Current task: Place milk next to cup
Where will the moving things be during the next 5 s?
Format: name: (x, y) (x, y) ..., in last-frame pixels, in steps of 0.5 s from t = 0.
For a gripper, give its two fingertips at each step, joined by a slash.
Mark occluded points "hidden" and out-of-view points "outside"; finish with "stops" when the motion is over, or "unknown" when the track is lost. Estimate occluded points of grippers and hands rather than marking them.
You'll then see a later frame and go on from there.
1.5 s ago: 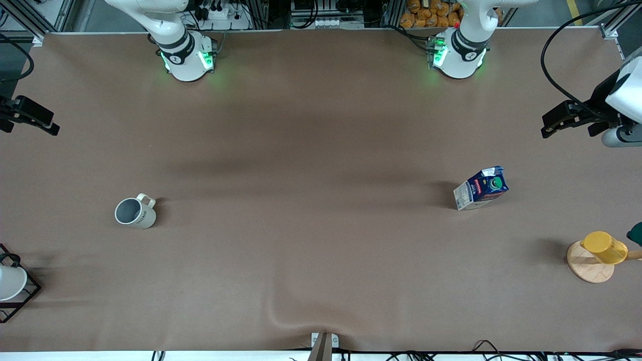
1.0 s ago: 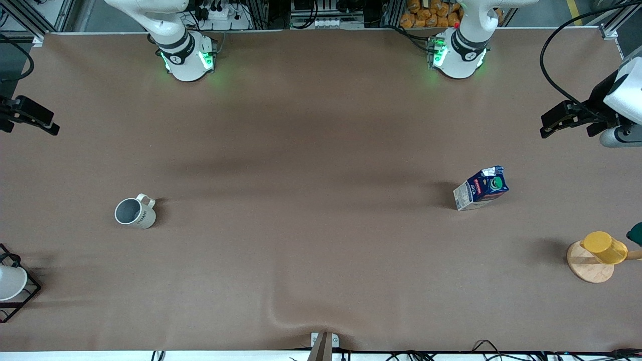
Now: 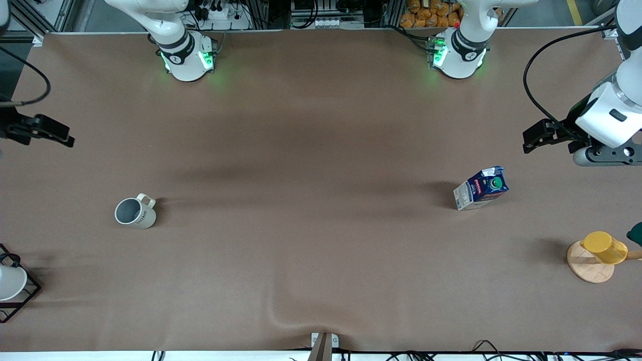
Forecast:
grey mug: (135, 212) (135, 212) (135, 212) (135, 212) (135, 212) (135, 212) (136, 215) (137, 223) (158, 238) (215, 234) (269, 234)
robot's left gripper: (526, 150)/(567, 150) (518, 154)/(559, 155) (516, 157)/(558, 157) (512, 162)/(552, 162) (513, 162)/(554, 162) (514, 163)/(554, 163) (512, 165)/(551, 165) (501, 170)/(539, 169) (487, 181)/(521, 181) (481, 182)/(512, 180) (482, 181)/(512, 177)
robot's right gripper: (32, 142)/(72, 144) (55, 160)/(93, 161) (76, 190)/(110, 190) (98, 203)/(129, 202) (111, 205)/(141, 205) (126, 206)/(153, 206) (137, 211)/(155, 211) (143, 218)/(144, 218) (164, 232)/(165, 232) (220, 221)/(221, 220) (271, 219)/(272, 218)

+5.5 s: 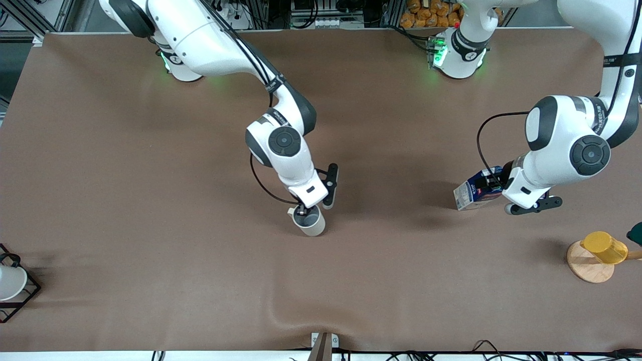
grey mug: (308, 221) (328, 206) (334, 204) stops
blue and white milk carton: (480, 189) (480, 190) (479, 191) (425, 174) (378, 164) (354, 166) (342, 169) (337, 170) stops
robot's left gripper: (479, 184)/(508, 178) (483, 186)/(497, 183) (483, 187)/(496, 185) (432, 167)/(446, 166) (370, 151)/(384, 151) (341, 155)/(353, 153) (332, 163)/(344, 161) (331, 166)/(343, 164) (325, 172)/(355, 168) (414, 181)/(451, 174) (470, 162)/(512, 158)
robot's right gripper: (310, 207)/(310, 206) (330, 195)/(330, 192) (334, 205)/(335, 184) (289, 224)/(298, 195) (196, 241)/(217, 213) (133, 219)/(160, 195) (96, 183)/(132, 168) (59, 156)/(97, 154) (52, 140)/(90, 142) (44, 135)/(83, 138) (39, 133)/(78, 136)

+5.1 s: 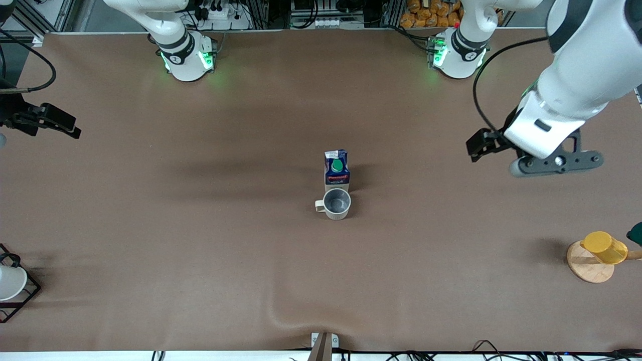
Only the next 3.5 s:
robot's left gripper: (473, 159)/(515, 155) (505, 127)/(548, 124) (508, 120)/(551, 117) (515, 120)/(558, 118) (516, 120)/(560, 118) (517, 122)/(560, 120) (525, 122)/(569, 121) (524, 123)/(568, 123)

